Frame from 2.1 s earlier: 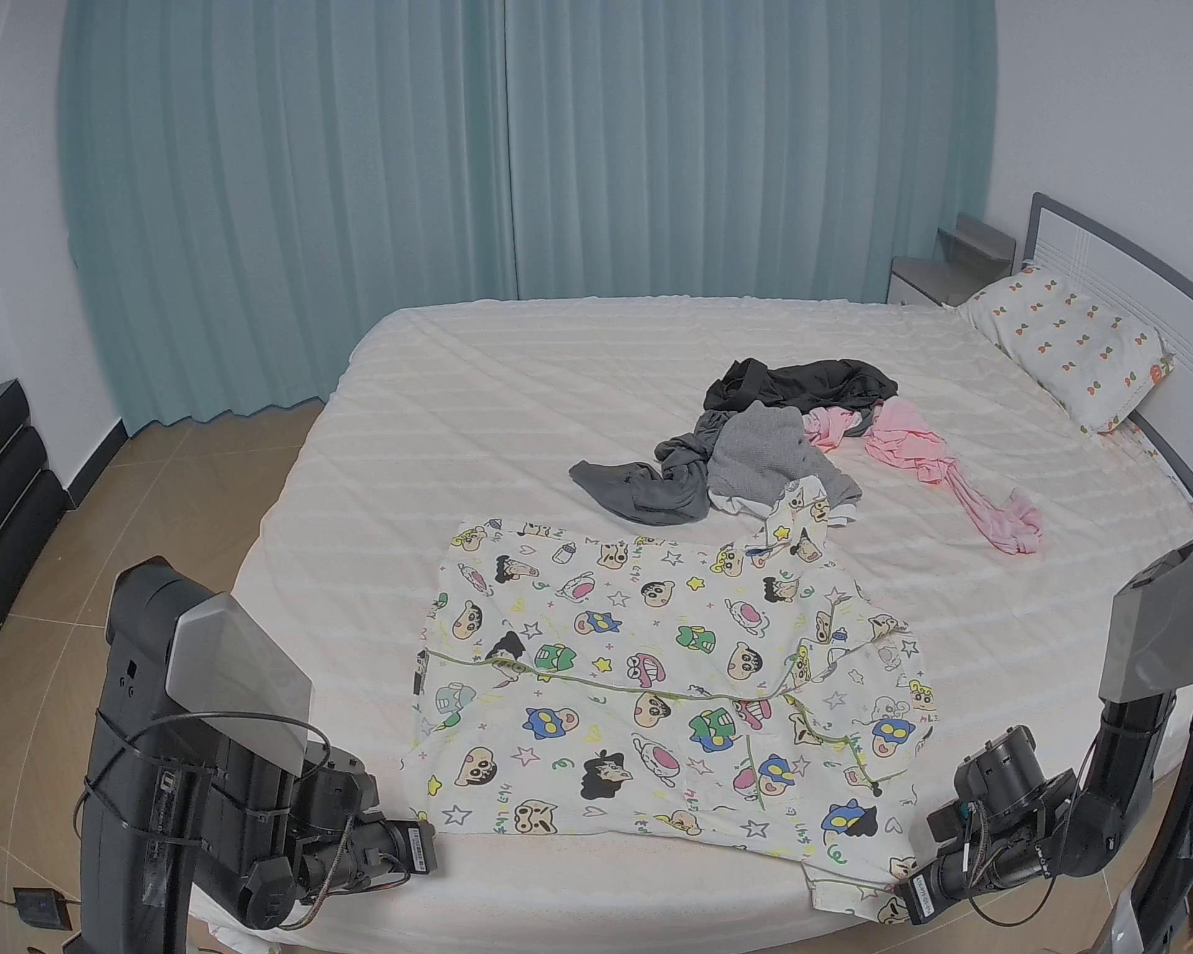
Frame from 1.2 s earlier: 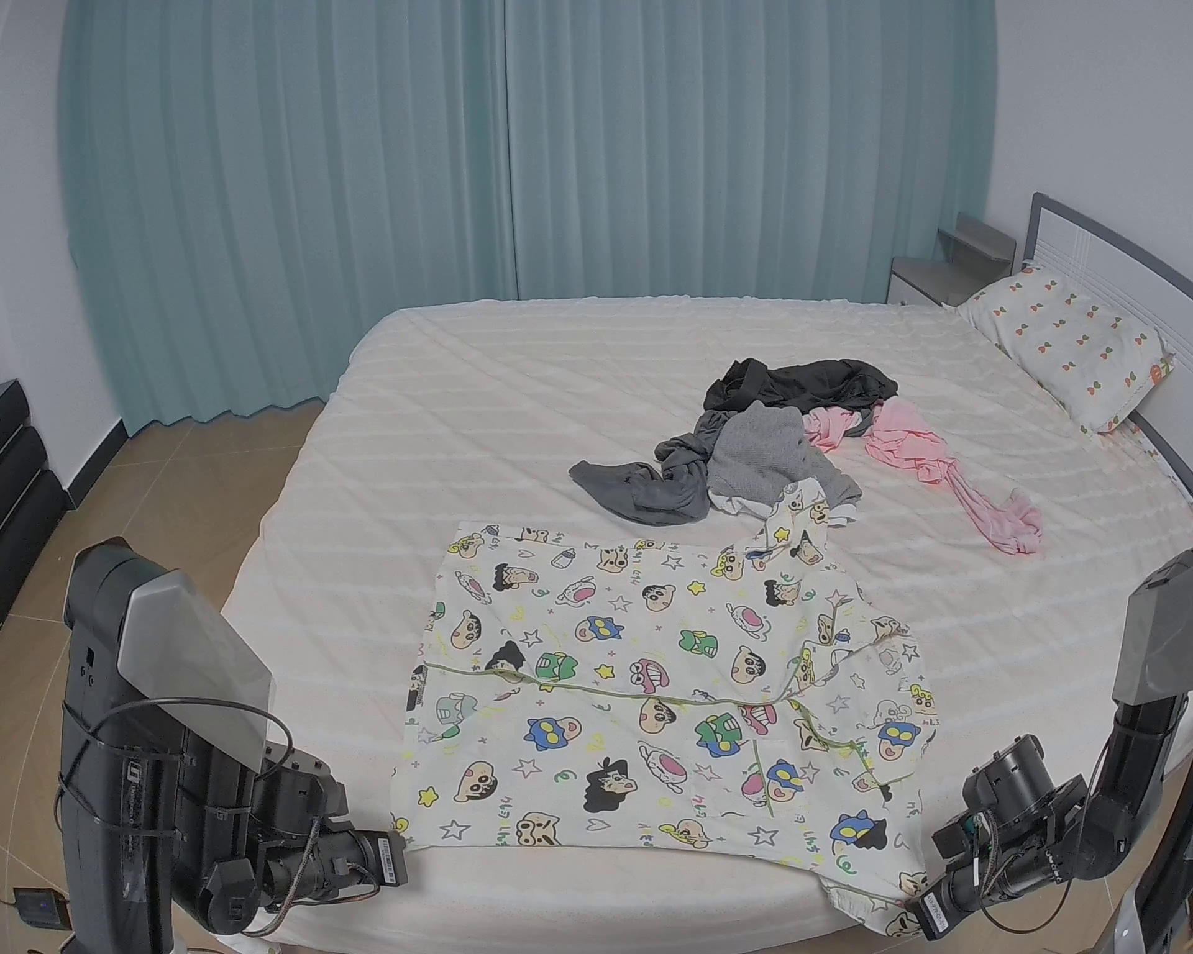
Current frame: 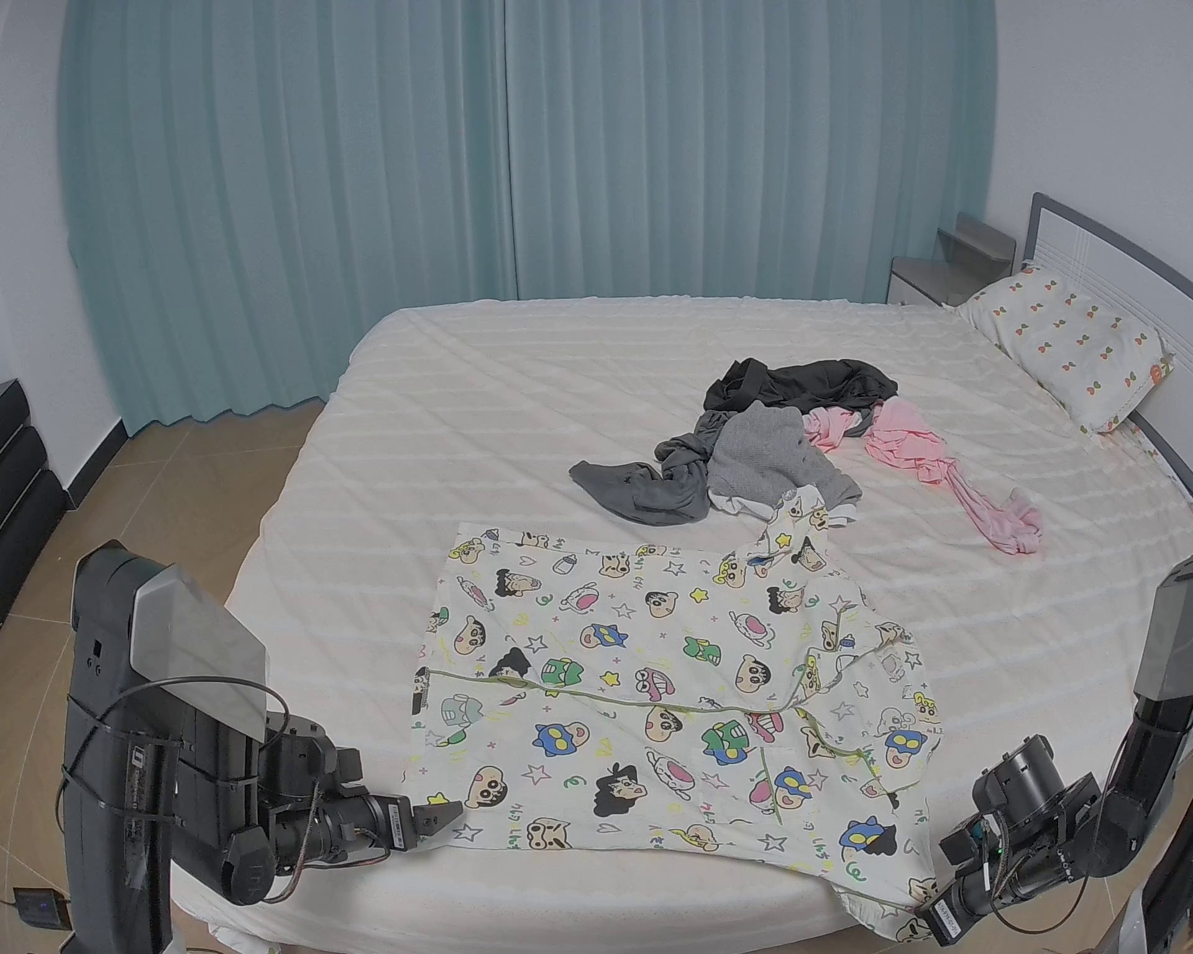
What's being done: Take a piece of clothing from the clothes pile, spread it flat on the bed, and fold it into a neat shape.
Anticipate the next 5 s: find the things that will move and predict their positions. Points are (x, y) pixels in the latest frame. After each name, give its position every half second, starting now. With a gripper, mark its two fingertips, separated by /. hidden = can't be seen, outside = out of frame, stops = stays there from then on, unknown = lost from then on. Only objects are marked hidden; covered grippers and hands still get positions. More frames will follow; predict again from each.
white cartoon-print shirt: (684, 701) (686, 701) (687, 699) (687, 705) (688, 715) (687, 711) (686, 692) (682, 676) (680, 678) stops
robot's left gripper: (388, 797)/(461, 806) (428, 808)/(463, 814) (445, 803)/(448, 803) (433, 804)/(436, 804) (421, 827)/(424, 827) (426, 813)/(430, 813) (431, 713)/(434, 712) (404, 667)/(407, 666) (384, 721)/(387, 720) (387, 760)/(391, 760) (417, 709)/(421, 709)
robot's right gripper: (921, 912)/(924, 909) (919, 912)/(922, 909) (915, 902)/(918, 899) (912, 897)/(916, 895) (933, 909)/(936, 907) (930, 896)/(934, 894) (934, 816)/(937, 815) (954, 759)/(957, 758) (967, 789)/(970, 787) (978, 812)/(981, 811) (979, 785)/(982, 784)

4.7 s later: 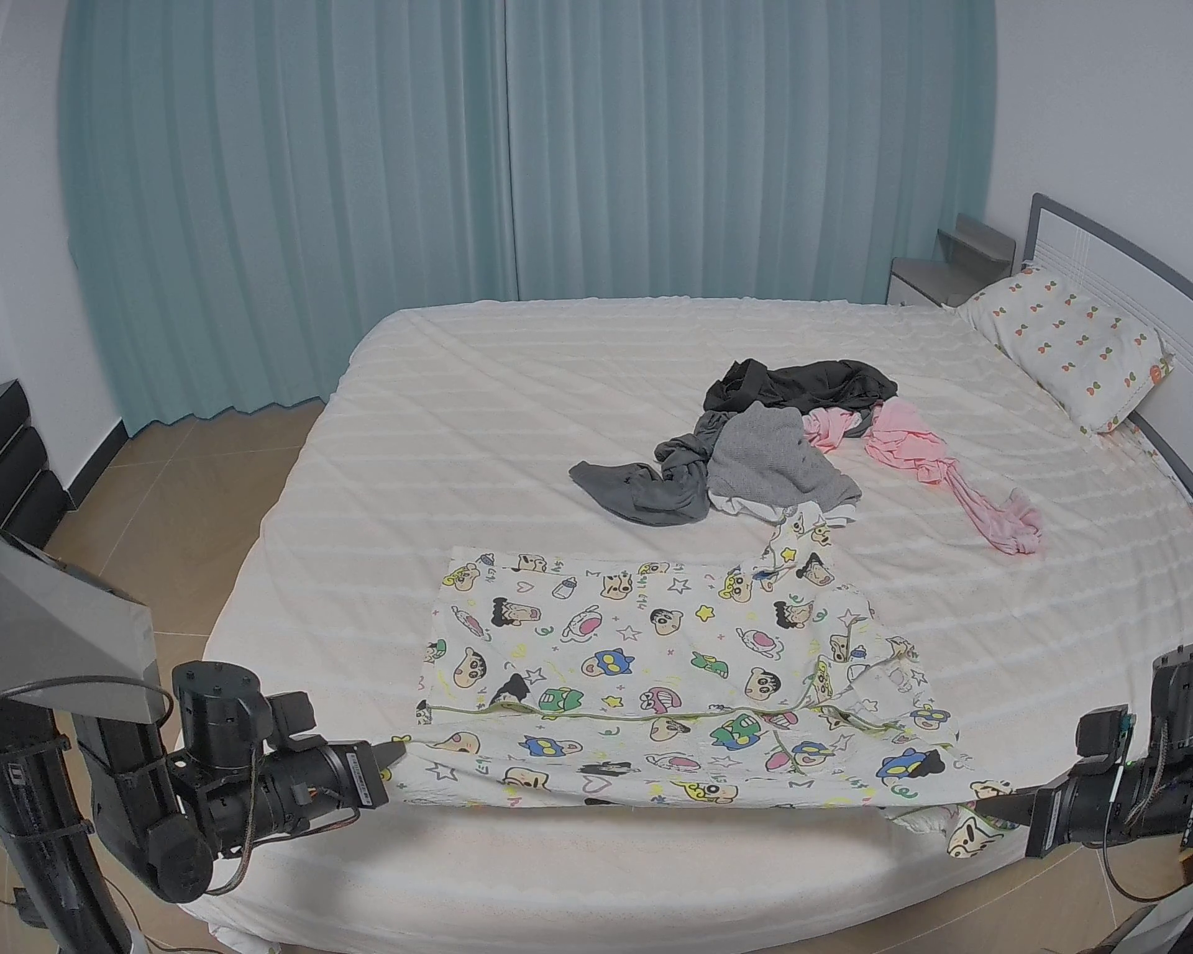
white cartoon-print shirt: (684, 689) (684, 685) (683, 690) (682, 694) (682, 695) (682, 695) (682, 697) (683, 695) (684, 693) (679, 703) (676, 718)
robot's left gripper: (397, 741)/(400, 741) (434, 685)/(437, 685) (433, 686)/(495, 675) (407, 699)/(463, 692) (409, 740)/(461, 763) (441, 758)/(492, 785) (460, 770)/(510, 799) (483, 778)/(485, 779) (454, 773)/(456, 775) (414, 799)/(417, 801) (388, 826)/(391, 828)
robot's right gripper: (981, 798)/(984, 796) (971, 780)/(974, 779) (943, 778)/(946, 777) (939, 792)/(942, 791) (934, 797)/(937, 796) (931, 802)/(935, 801) (926, 805)/(930, 804) (926, 806)/(929, 806) (931, 806)/(934, 805) (943, 803)/(946, 802) (943, 806)/(946, 805)

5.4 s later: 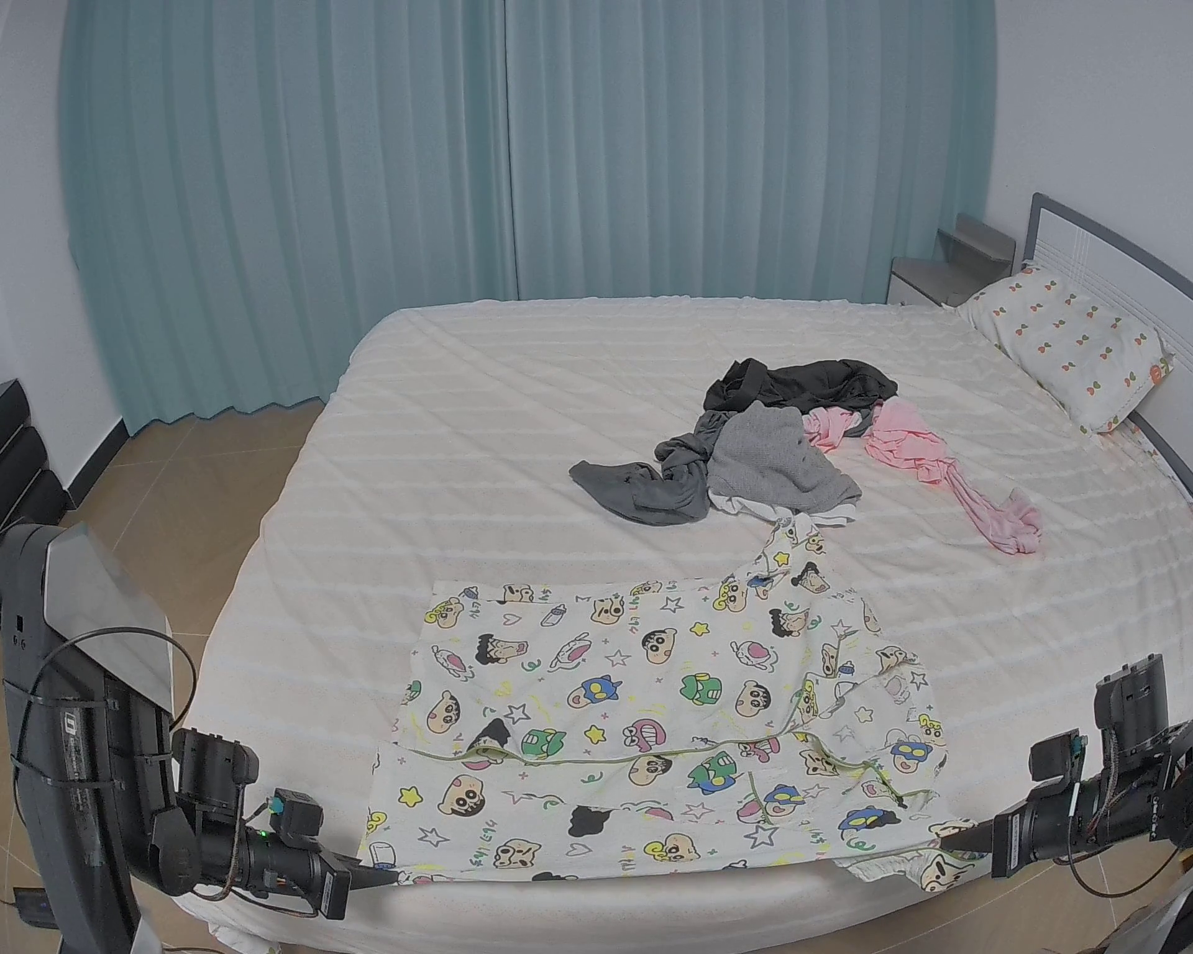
white cartoon-print shirt: (673, 730) (677, 715) (679, 701) (677, 691) stops
robot's left gripper: (388, 876)/(391, 878) (383, 847)/(385, 849) (389, 724)/(392, 724) (423, 688)/(427, 687) (429, 705)/(433, 704) (432, 718)/(435, 717) (431, 720)/(449, 717) (378, 710)/(446, 680) (336, 728)/(372, 665) (323, 732)/(354, 670) (325, 746)/(357, 685)
robot's right gripper: (946, 840)/(949, 839) (950, 837)/(953, 835) (961, 785)/(963, 785) (957, 759)/(960, 758) (931, 726)/(934, 726) (899, 720)/(902, 720) (870, 712)/(897, 715) (877, 690)/(937, 706) (857, 692)/(905, 742) (847, 726)/(895, 773) (851, 706)/(896, 755)

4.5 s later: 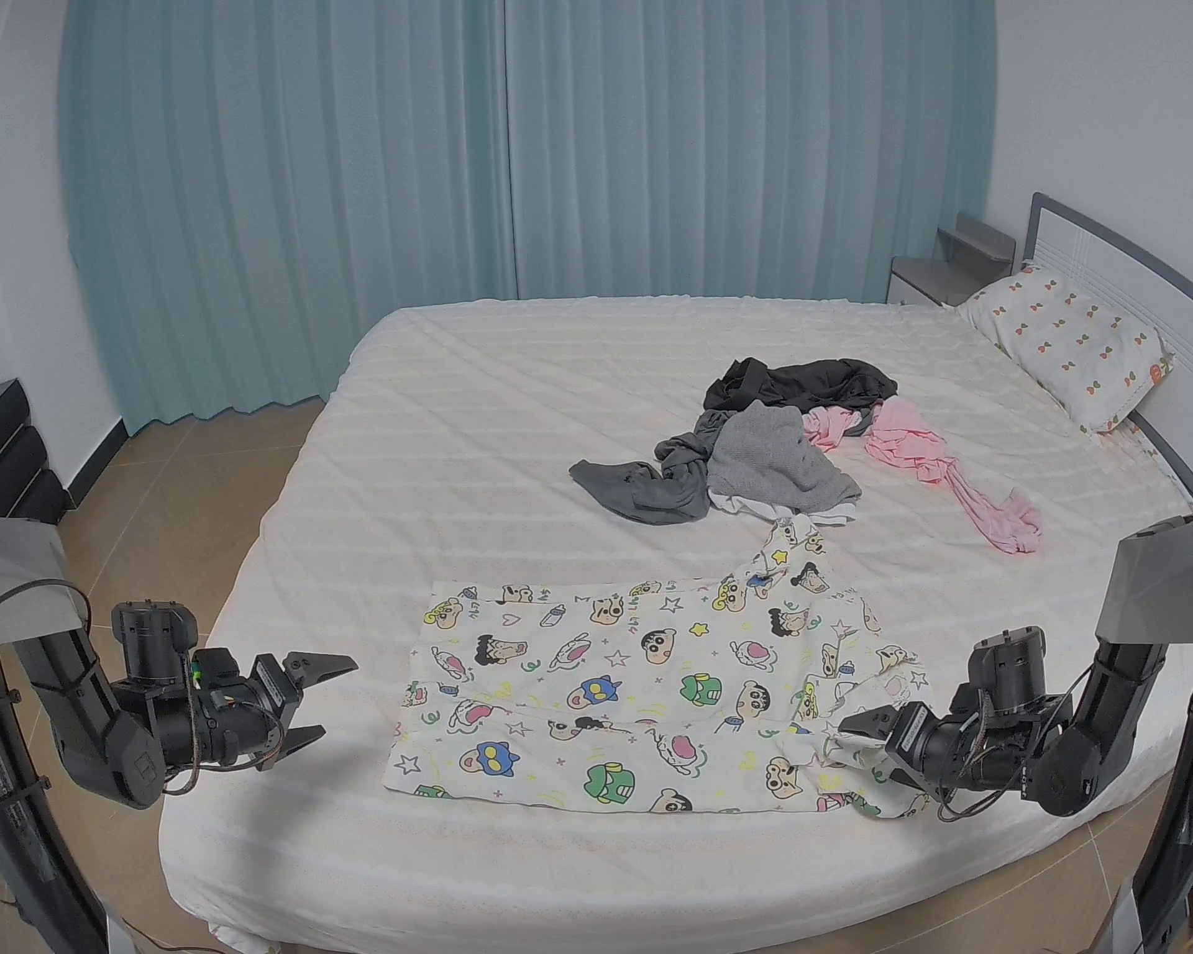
robot's left gripper: (323, 732)/(354, 670) (325, 746)/(357, 685) (324, 749)/(357, 689) (327, 743)/(360, 686) (329, 747)/(363, 691) (330, 748)/(365, 692) (331, 749)/(366, 693) (332, 749)/(366, 693) (329, 750)/(369, 699) stops
robot's right gripper: (847, 726)/(895, 773) (851, 706)/(896, 755) (853, 693)/(896, 741) (875, 715)/(886, 727) (875, 725)/(878, 726) (880, 743)/(882, 744) (855, 777)/(903, 805) (862, 746)/(925, 783) (803, 725)/(866, 765) (813, 722)/(874, 762) (871, 725)/(928, 766)

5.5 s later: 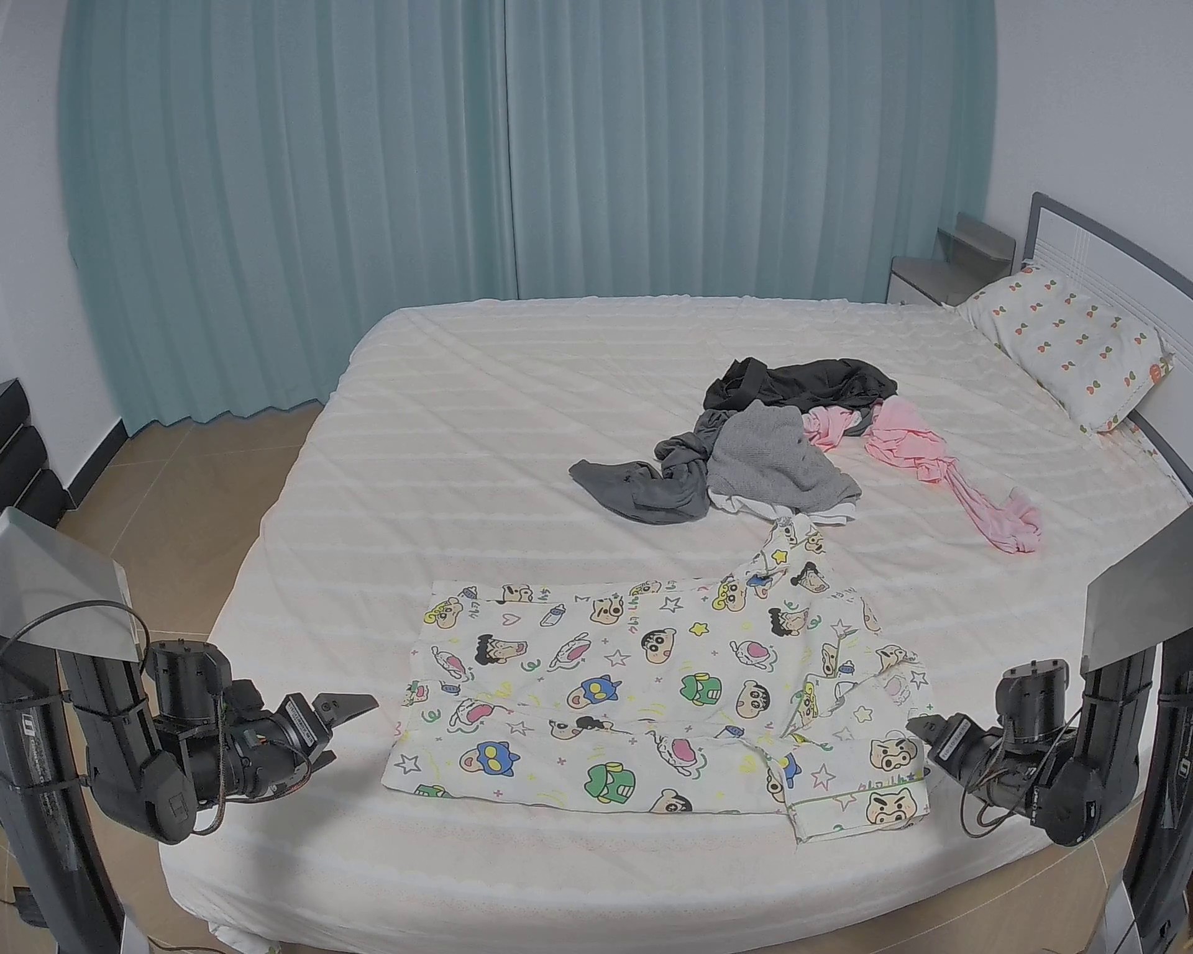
robot's left gripper: (332, 754)/(373, 704) (332, 754)/(373, 704) (333, 754)/(373, 703) (332, 753)/(373, 703) (333, 754)/(373, 704) (333, 756)/(374, 706) (334, 756)/(375, 706) (349, 721)/(393, 679) (399, 704)/(452, 705) (405, 723)/(458, 729) (429, 732)/(434, 733)
robot's right gripper: (916, 720)/(965, 762) (897, 726)/(941, 741) (884, 744)/(913, 746) (876, 741)/(899, 740) (887, 737)/(888, 737) (896, 700)/(897, 700) (893, 691)/(897, 691) (894, 679)/(926, 688) (908, 700)/(936, 719) (904, 711)/(932, 730) (904, 713)/(931, 732)

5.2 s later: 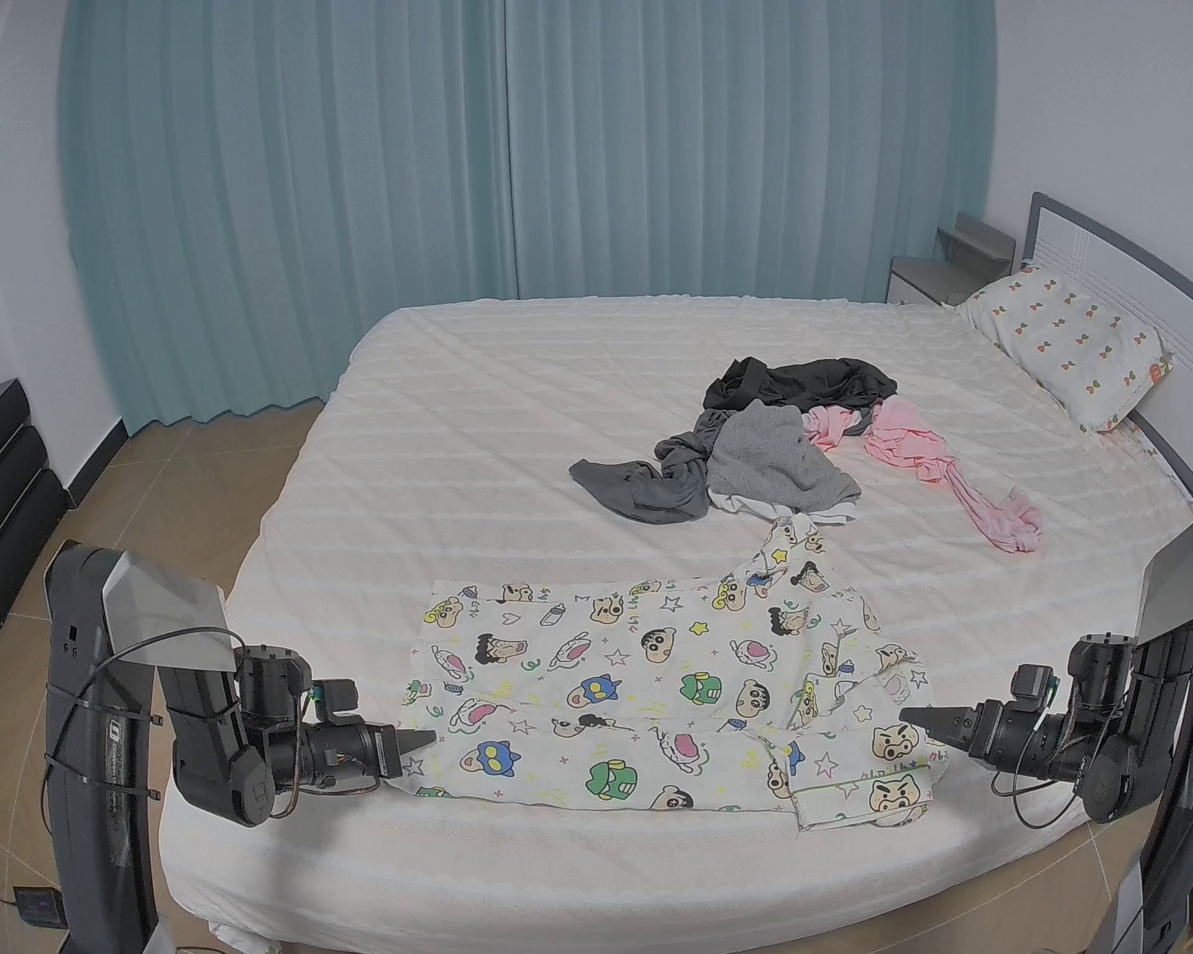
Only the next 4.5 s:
robot's left gripper: (428, 734)/(430, 734) (413, 743)/(415, 743) (406, 754)/(408, 753) (395, 762)/(398, 762) (372, 750)/(428, 752) (369, 747)/(429, 749) (369, 749)/(429, 752) (369, 749)/(429, 752) (365, 743)/(419, 741) (356, 696)/(400, 670)
robot's right gripper: (903, 713)/(931, 732) (901, 715)/(929, 733) (900, 718)/(928, 736) (897, 721)/(926, 739) (896, 730)/(928, 741) (876, 741)/(912, 747) (891, 747)/(893, 747) (903, 725)/(905, 725) (900, 716)/(935, 726) (910, 716)/(944, 727)

